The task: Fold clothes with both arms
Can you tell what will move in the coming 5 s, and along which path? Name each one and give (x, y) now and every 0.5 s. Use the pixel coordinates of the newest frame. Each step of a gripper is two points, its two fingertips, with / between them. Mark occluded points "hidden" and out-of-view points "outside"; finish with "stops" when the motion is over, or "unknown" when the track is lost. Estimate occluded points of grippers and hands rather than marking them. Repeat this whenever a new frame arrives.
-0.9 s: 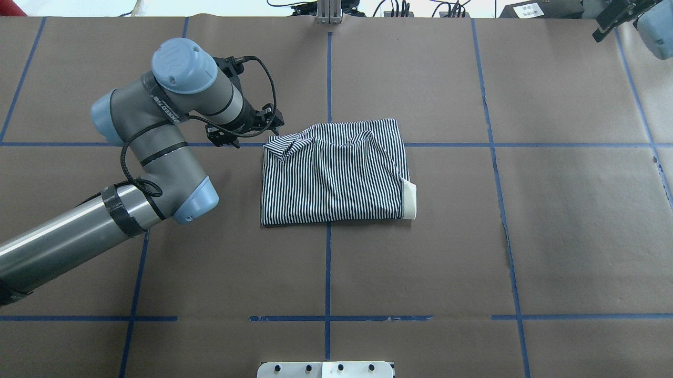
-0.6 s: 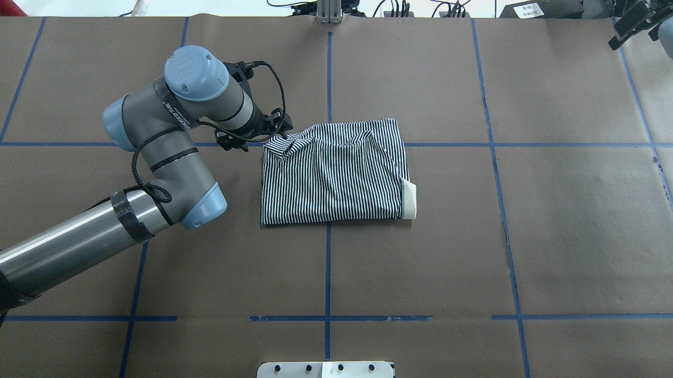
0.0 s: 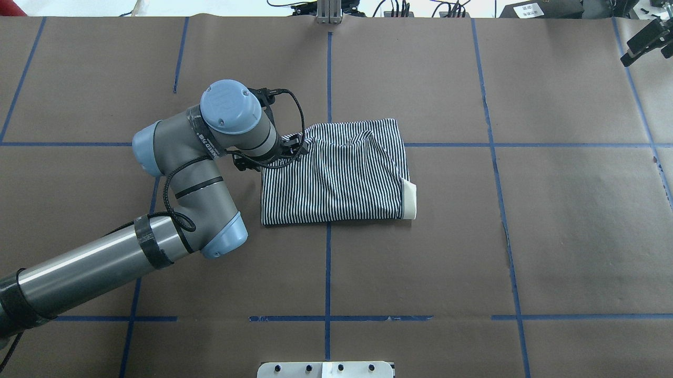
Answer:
robot's left gripper: (260, 167)/(296, 158) (257, 168)/(293, 162) (251, 140)/(287, 136) (228, 104)/(264, 101) (163, 53)/(202, 52) outside/(30, 29) outside outside outside outside outside
robot's right gripper: (625, 62)/(662, 55) (625, 63)/(663, 55) (626, 64)/(663, 56) (626, 64)/(664, 56) (647, 80)/outside outside outside outside outside outside outside

